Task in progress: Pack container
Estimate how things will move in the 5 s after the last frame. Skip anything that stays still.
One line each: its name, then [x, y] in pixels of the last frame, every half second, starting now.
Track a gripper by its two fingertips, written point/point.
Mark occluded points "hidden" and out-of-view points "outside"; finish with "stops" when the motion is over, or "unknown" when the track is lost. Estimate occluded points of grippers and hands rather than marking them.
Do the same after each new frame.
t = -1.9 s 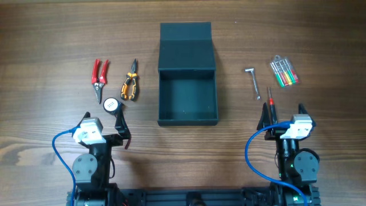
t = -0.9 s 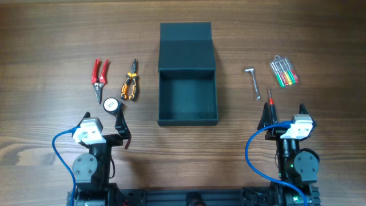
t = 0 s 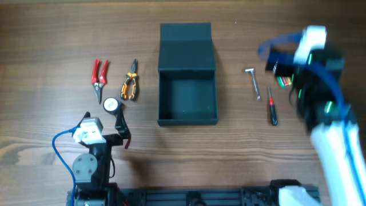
robot's right gripper: [271, 46]/[305, 48] [242, 67]/[267, 64] [250, 87]/[275, 87] [245, 86]/[268, 82] [238, 85]/[261, 81] [243, 87]/[265, 85] [250, 86]/[264, 85] [249, 87]/[263, 85] [246, 89]/[264, 86] [247, 81]/[264, 79] [247, 81]/[263, 79]

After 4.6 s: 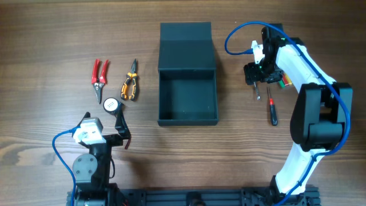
silver L-shaped socket wrench: [254, 84] [254, 84] [254, 84] [254, 84] [254, 76] [251, 50] [231, 71] [210, 91] [198, 104] stops
robot's right gripper: [247, 81]/[264, 79] [247, 81]/[263, 79] [246, 85]/[262, 83] [251, 85]/[257, 84] [254, 84]/[254, 84] [242, 47]/[242, 47] [205, 71]/[205, 71] [201, 102]/[201, 102] [192, 102]/[205, 101] [244, 42]/[269, 43] [279, 49]/[306, 41]

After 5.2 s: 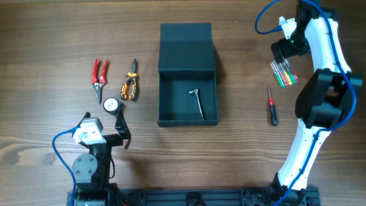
clear pack of colourful mini screwdrivers: [284, 72] [284, 72] [284, 72] [284, 71] [282, 64] [258, 44] [205, 61] [183, 80] [186, 102] [185, 103] [182, 104]
robot's right gripper: [277, 60]/[301, 52] [274, 67]/[298, 63] [273, 76]/[296, 72] [274, 77]/[294, 73] [276, 72]/[292, 69] [244, 40]/[263, 34] [181, 65]/[202, 62] [173, 88]/[194, 86] [177, 103]/[195, 103] [175, 104]/[194, 104] [179, 84]/[199, 85]

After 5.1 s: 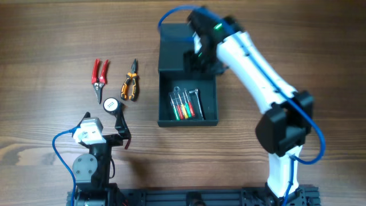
red and black screwdriver: hidden hidden [272, 107] [272, 107] [272, 107] [272, 107] [276, 106] [276, 98] [246, 49] [200, 69] [201, 96]
robot's right gripper: [187, 71]/[209, 71] [285, 42]/[318, 45] [271, 110]/[300, 116] [269, 108]/[295, 111] [264, 116]/[290, 118] [268, 117]/[286, 119] [274, 116]/[280, 117] [274, 110]/[279, 111] [247, 62]/[251, 62] [198, 85]/[203, 84] [202, 111]/[206, 111]

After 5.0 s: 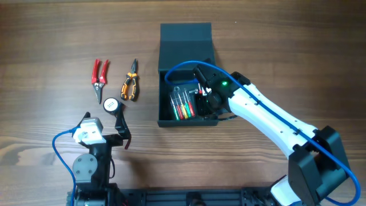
red and black screwdriver: [201, 97] [197, 102] stops
robot's left gripper: [89, 113]/[119, 109] [89, 113]/[119, 109] [89, 113]/[119, 109] [89, 113]/[119, 109] [89, 113]/[119, 109] [80, 98]/[114, 97] [100, 73]/[130, 72] [104, 103]/[131, 106] [96, 102]/[122, 107] [102, 104]/[127, 110] [104, 105]/[127, 111]
robot's right gripper: [201, 111]/[206, 110] [193, 115]/[204, 114] [176, 74]/[189, 72] [298, 31]/[328, 43] [298, 25]/[328, 37] stops

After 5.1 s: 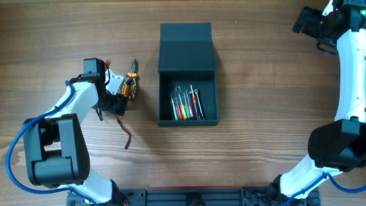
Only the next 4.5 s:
round black tape measure with white label and strap: [112, 106] [114, 104] [108, 93] hidden hidden hidden hidden [189, 95] stops
robot's left gripper: [106, 105]/[125, 110] [110, 105]/[121, 108] [102, 99]/[114, 102] [126, 66]/[139, 70] [179, 70]/[190, 77] [191, 92]/[200, 98] [189, 90]/[204, 99] [190, 60]/[207, 70] [126, 61]/[152, 61] [113, 79]/[138, 74]

